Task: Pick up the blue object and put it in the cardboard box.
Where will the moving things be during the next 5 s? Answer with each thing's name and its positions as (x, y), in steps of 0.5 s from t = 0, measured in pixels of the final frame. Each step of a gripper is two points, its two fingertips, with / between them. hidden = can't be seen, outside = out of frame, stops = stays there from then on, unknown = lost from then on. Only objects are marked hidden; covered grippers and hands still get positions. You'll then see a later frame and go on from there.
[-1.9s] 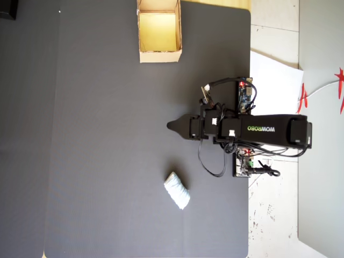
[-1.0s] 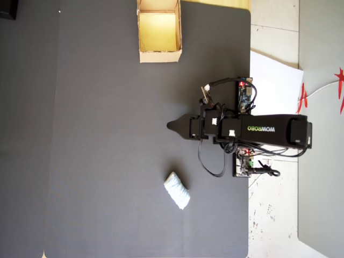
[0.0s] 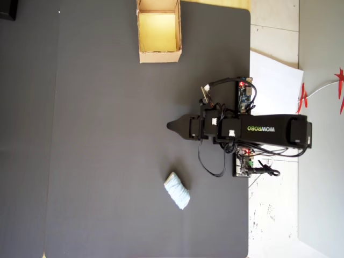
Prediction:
light blue yarn spool: (177, 191) (177, 191) (177, 191) (177, 191) (177, 191) (177, 191) (177, 191) (177, 191) (177, 191) (177, 190) (174, 182)
black robot gripper: (167, 125)/(169, 126) (167, 125)/(169, 126) (167, 127)/(169, 127) (172, 148)/(174, 147) (177, 169)/(179, 167) (181, 183)/(183, 181) (185, 189)/(188, 185) (181, 203)/(188, 189) (174, 209)/(186, 189) (176, 202)/(183, 188) (172, 193)/(179, 181)

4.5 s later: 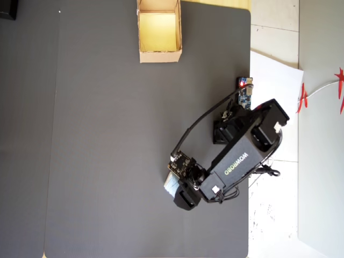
light blue yarn spool: (177, 190) (174, 182) (171, 173) (167, 146) (164, 108) (161, 70) (159, 51) (157, 45) (155, 39) stops
black robot gripper: (176, 202)/(183, 188) (172, 193)/(179, 181) (169, 184)/(175, 174) (164, 155)/(171, 149) (160, 112)/(166, 112) (155, 70)/(161, 75) (151, 50)/(157, 61) (148, 47)/(154, 61) (145, 43)/(151, 61) (146, 97)/(153, 107) (160, 133)/(163, 135)

